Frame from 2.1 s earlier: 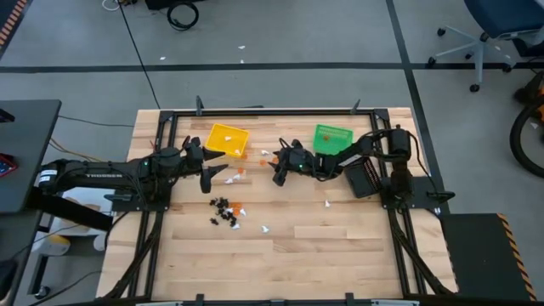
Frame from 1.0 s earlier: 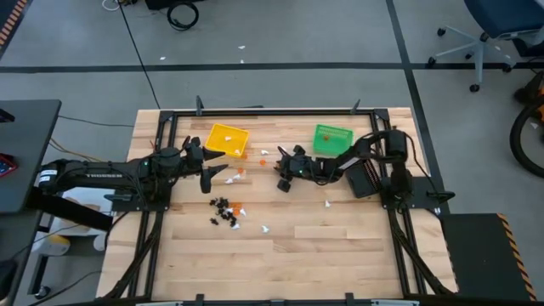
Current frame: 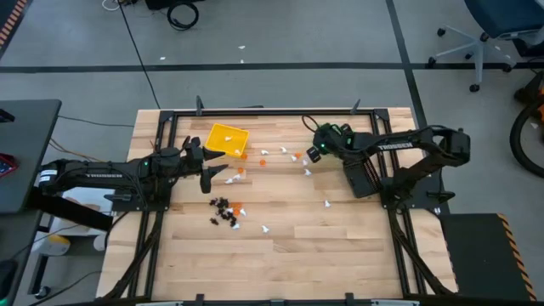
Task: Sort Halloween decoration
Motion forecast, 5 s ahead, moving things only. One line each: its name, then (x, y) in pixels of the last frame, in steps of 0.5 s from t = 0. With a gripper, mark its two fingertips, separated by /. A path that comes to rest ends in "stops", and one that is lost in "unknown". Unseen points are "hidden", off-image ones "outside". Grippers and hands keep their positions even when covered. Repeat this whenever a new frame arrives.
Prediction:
small white ghost: (308, 172) hidden hidden hidden hidden hidden hidden hidden hidden hidden (235, 144)
robot's right gripper: (319, 140)/(324, 137) (318, 141)/(325, 137) (296, 161)/(301, 154) (299, 172)/(308, 165) (304, 174)/(312, 168) (302, 175)/(306, 172) (300, 178)/(302, 175) (285, 179)/(286, 175) (251, 163)/(252, 160) (232, 144)/(234, 141) (234, 143)/(237, 137)

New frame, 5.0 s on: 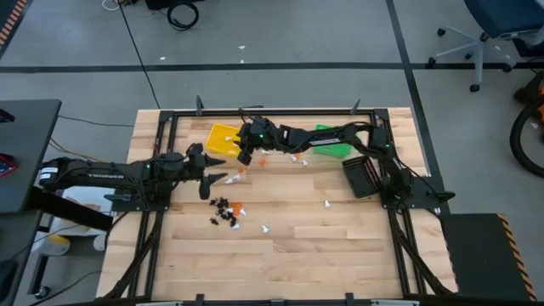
black toy spider: (214, 221) (214, 221) (214, 221) (214, 221) hidden hidden hidden hidden hidden (292, 183) (295, 184)
robot's left gripper: (226, 166)/(228, 176) (226, 194)/(225, 204) (221, 210)/(219, 221) (216, 214)/(214, 224) (214, 216)/(211, 226) (214, 217)/(213, 221) (214, 221)/(214, 221) (235, 216)/(235, 216) (266, 190)/(266, 190) (290, 182)/(290, 182) (291, 181)/(291, 181)
robot's right gripper: (234, 143)/(237, 137) (255, 173)/(257, 166) (267, 182)/(271, 176) (268, 183)/(271, 176) (268, 183)/(271, 176) (268, 183)/(271, 176) (273, 178)/(277, 171) (293, 168)/(298, 162) (305, 161)/(310, 155) (302, 183)/(305, 175) (298, 190)/(300, 181)

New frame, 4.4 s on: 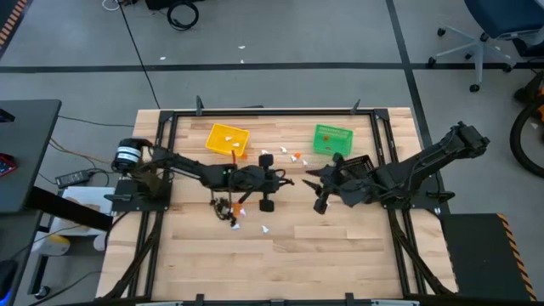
robot's left gripper: (287, 182)/(287, 182) (291, 182)/(291, 182) (293, 183)/(293, 183) (294, 184)/(294, 184) (295, 186)/(295, 186) (295, 185)/(295, 186) (292, 180)/(291, 189) (288, 181)/(288, 190) (288, 181)/(288, 191) (287, 183)/(287, 192) (279, 192)/(278, 201)
robot's right gripper: (303, 179)/(306, 172) (298, 190)/(300, 182) (297, 188)/(300, 179) (297, 188)/(299, 180) (298, 187)/(298, 184) (298, 186)/(298, 184) (297, 186)/(298, 184) (317, 186)/(318, 184) (351, 181)/(353, 180) (360, 182)/(366, 179) (338, 183)/(343, 179)

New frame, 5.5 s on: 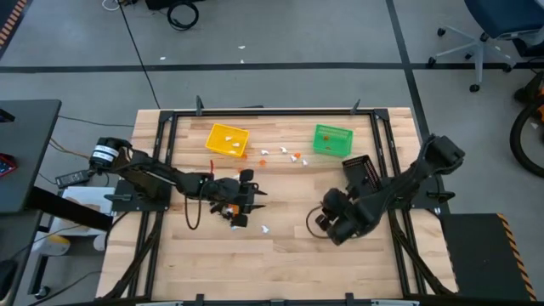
small white ghost: hidden (327, 204) (327, 204) (325, 205) (322, 207) (313, 208) (303, 209) hidden hidden (234, 137) (230, 130)
robot's left gripper: (266, 196)/(265, 205) (267, 195)/(266, 205) (268, 194)/(267, 203) (268, 194)/(267, 203) (267, 194)/(266, 204) (258, 190)/(257, 199) (242, 195)/(242, 204) (232, 190)/(232, 200) (229, 183)/(230, 191) (228, 174)/(230, 183) (226, 175)/(229, 184)
robot's right gripper: (321, 202)/(326, 197) (321, 207)/(329, 198) (323, 208)/(329, 200) (320, 209)/(326, 201) (321, 210)/(323, 207) (315, 214)/(317, 211) (289, 206)/(290, 202) (264, 183)/(265, 179) (253, 153)/(254, 149) (238, 140)/(238, 136) (226, 133)/(227, 129)

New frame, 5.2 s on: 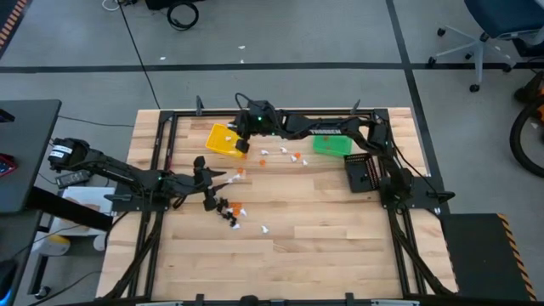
small white ghost: (230, 126) (230, 136) (227, 141) (225, 145) stops
robot's left gripper: (226, 174)/(228, 183) (222, 168)/(225, 176) (222, 168)/(226, 176) (222, 168)/(226, 176) (222, 169)/(226, 176) (225, 174)/(227, 182) (230, 176)/(232, 185) (230, 177)/(231, 185) (229, 185)/(229, 194) (237, 200)/(235, 209) (235, 218)/(231, 226)
robot's right gripper: (229, 128)/(230, 124) (230, 139)/(231, 135) (234, 141)/(235, 138) (233, 140)/(236, 134) (238, 137)/(240, 130) (256, 150)/(258, 144) (275, 160)/(277, 154) (286, 158)/(290, 152) (288, 162)/(292, 156) (286, 169)/(289, 162) (285, 178)/(287, 171)

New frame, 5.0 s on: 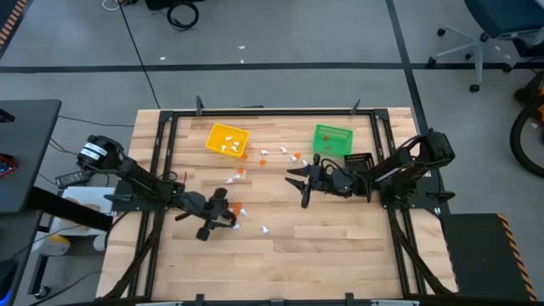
black toy spider: hidden hidden hidden hidden hidden hidden (238, 207) (269, 212) (276, 214) stops
robot's left gripper: (235, 218)/(231, 226) (228, 212)/(226, 220) (218, 206)/(217, 215) (220, 206)/(220, 214) (220, 209)/(220, 209) (223, 211)/(223, 211) (236, 210)/(236, 210) (263, 199)/(263, 199) (269, 204)/(269, 204) (263, 205)/(263, 205) (261, 205)/(261, 205)
robot's right gripper: (285, 178)/(287, 171) (285, 182)/(287, 175) (285, 183)/(287, 176) (285, 183)/(287, 176) (285, 183)/(287, 176) (285, 186)/(287, 179) (285, 190)/(286, 183) (293, 191)/(295, 184) (289, 211)/(290, 203) (276, 219)/(274, 207) (274, 217)/(273, 211)

